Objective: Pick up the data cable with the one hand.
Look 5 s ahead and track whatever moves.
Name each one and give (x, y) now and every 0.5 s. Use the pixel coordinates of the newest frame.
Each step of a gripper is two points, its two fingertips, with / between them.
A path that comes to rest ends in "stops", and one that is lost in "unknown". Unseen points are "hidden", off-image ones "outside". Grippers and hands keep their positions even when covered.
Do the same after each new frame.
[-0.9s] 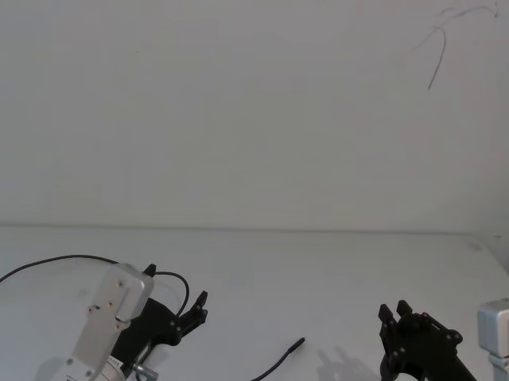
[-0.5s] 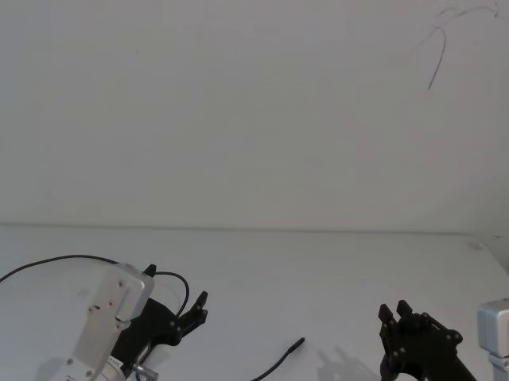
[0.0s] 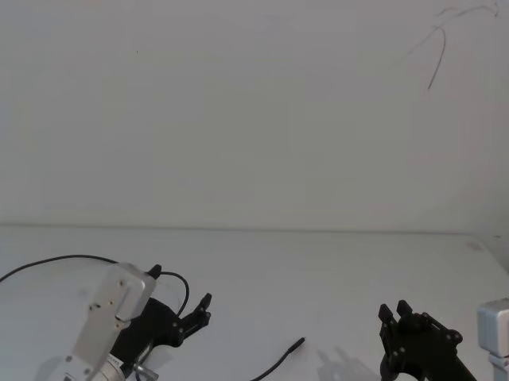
black data cable: (163, 316) (163, 316) (163, 316) (163, 316) (163, 316) (163, 316) (160, 316) (157, 316) (155, 318) (152, 332) (150, 341)
black electric screwdriver: (394, 351) (394, 351) (394, 351) (394, 351) (394, 351) (394, 351) (394, 351) (394, 351) (394, 351) (394, 351) (387, 338)
left gripper: (159, 266)/(209, 294) (177, 276)/(221, 311) (187, 310)/(220, 358) (186, 342)/(210, 379) (191, 357)/(212, 379) (197, 367)/(215, 379) (198, 367)/(211, 378) (199, 367)/(207, 376) (196, 368)/(199, 375) (167, 378)/(170, 379) (153, 379)/(156, 379)
right gripper: (383, 306)/(402, 302) (383, 306)/(402, 302) (383, 306)/(402, 302) (383, 306)/(402, 302) (383, 306)/(402, 302) (383, 306)/(402, 302) (383, 306)/(402, 302) (383, 306)/(402, 302) (383, 306)/(402, 302) (383, 306)/(402, 302) (378, 290)/(397, 287)

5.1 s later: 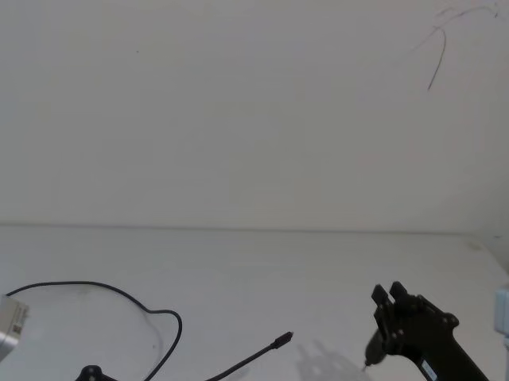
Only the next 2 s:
black electric screwdriver: (385, 334) (358, 313) (339, 299) (330, 297) (324, 302)
right gripper: (377, 287)/(395, 283) (357, 261)/(374, 258) (343, 244)/(358, 242) (332, 243)/(348, 240) (321, 248)/(336, 244)

